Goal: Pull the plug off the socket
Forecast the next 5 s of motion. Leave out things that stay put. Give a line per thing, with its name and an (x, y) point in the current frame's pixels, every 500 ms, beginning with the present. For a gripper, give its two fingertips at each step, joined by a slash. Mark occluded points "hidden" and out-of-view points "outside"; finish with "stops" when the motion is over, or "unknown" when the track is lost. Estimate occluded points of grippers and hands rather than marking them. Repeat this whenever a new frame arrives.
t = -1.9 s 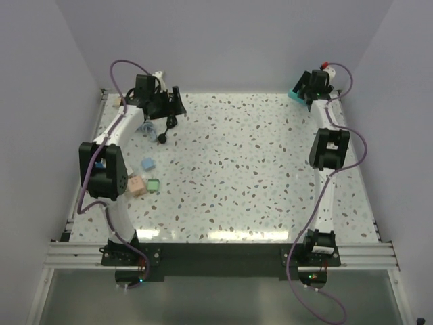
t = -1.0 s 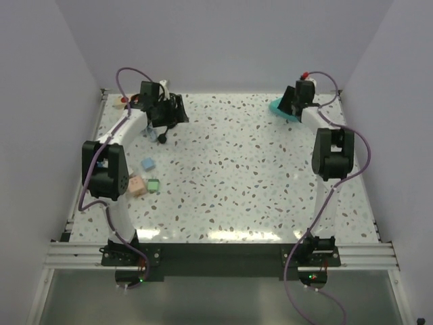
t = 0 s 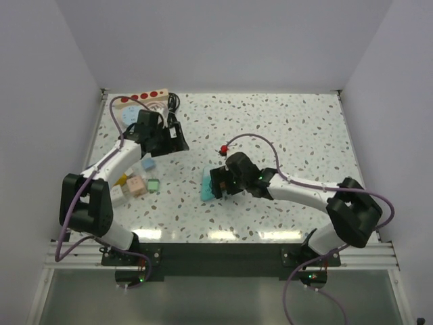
teal triangular socket: (212, 186) (216, 185) (218, 187) (219, 189) (222, 188) (232, 186) (235, 187) (233, 183) (228, 177) (224, 173) (223, 171)
dark green cube plug: (220, 183) (219, 184) (221, 185) (223, 186) (226, 186) (230, 183) (231, 180) (230, 175) (225, 169) (220, 165) (219, 163)
robot's left gripper: (168, 152)/(188, 148) (198, 158)/(218, 157) (208, 178)/(231, 170) (211, 185)/(233, 176) (215, 193)/(233, 188) (224, 183)/(240, 186) (226, 176)/(237, 183) (229, 172)/(239, 177) (216, 164)/(229, 167) (214, 160)/(227, 161) (213, 162)/(226, 162)
robot's right gripper: (213, 191)/(233, 183) (236, 162)/(260, 162) (264, 161)/(288, 168) (265, 163)/(289, 171) (262, 167)/(284, 174) (257, 170)/(278, 176) (238, 171)/(257, 175) (236, 171)/(254, 178) (242, 162)/(258, 177) (230, 164)/(237, 178) (229, 172)/(232, 177)

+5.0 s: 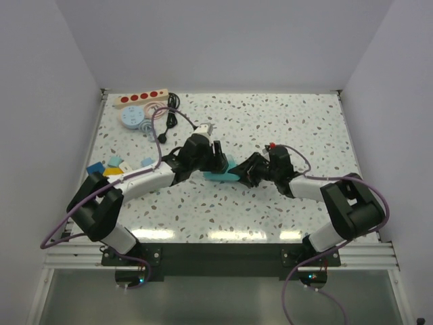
teal triangular socket: (223, 171) (223, 164) (220, 162) (219, 162) (222, 162) (223, 161) (210, 163) (200, 157) (196, 156) (199, 158) (174, 133)
dark green cube plug: (219, 163) (217, 161) (212, 159) (197, 139) (151, 151) (139, 165) stops
robot's left gripper: (213, 162)/(226, 162) (211, 160)/(224, 162) (205, 160)/(218, 162) (195, 134)/(208, 136) (143, 156)/(158, 152) (130, 172)/(146, 165) (143, 155)/(163, 148) (182, 153)/(190, 151) (193, 157)/(200, 156) (197, 156)/(199, 155) (171, 133)/(175, 131)
robot's right gripper: (229, 172)/(232, 177) (230, 171)/(235, 174) (226, 171)/(231, 174) (227, 173)/(233, 177) (229, 174)/(236, 177) (229, 172)/(236, 174) (219, 167)/(223, 170) (213, 157)/(213, 161) (210, 158)/(210, 163) (212, 162)/(212, 169) (210, 152)/(220, 158)

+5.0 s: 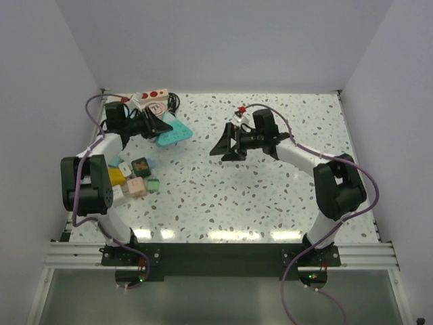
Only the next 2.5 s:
teal triangular socket: (173, 131) (153, 103) (150, 103) stops
light blue round socket: hidden (132, 119) (128, 124) (122, 136) (123, 140) (123, 142)
robot's left gripper: (169, 130)/(172, 127) (143, 100)/(147, 96) (135, 104)/(146, 91) (123, 88)/(139, 78) (145, 114)/(164, 112) (143, 127)/(163, 126)
robot's right gripper: (211, 154)/(221, 159) (221, 165)/(236, 169) (224, 169)/(240, 172) (226, 155)/(244, 156) (248, 155)/(269, 155) (278, 166)/(302, 169)

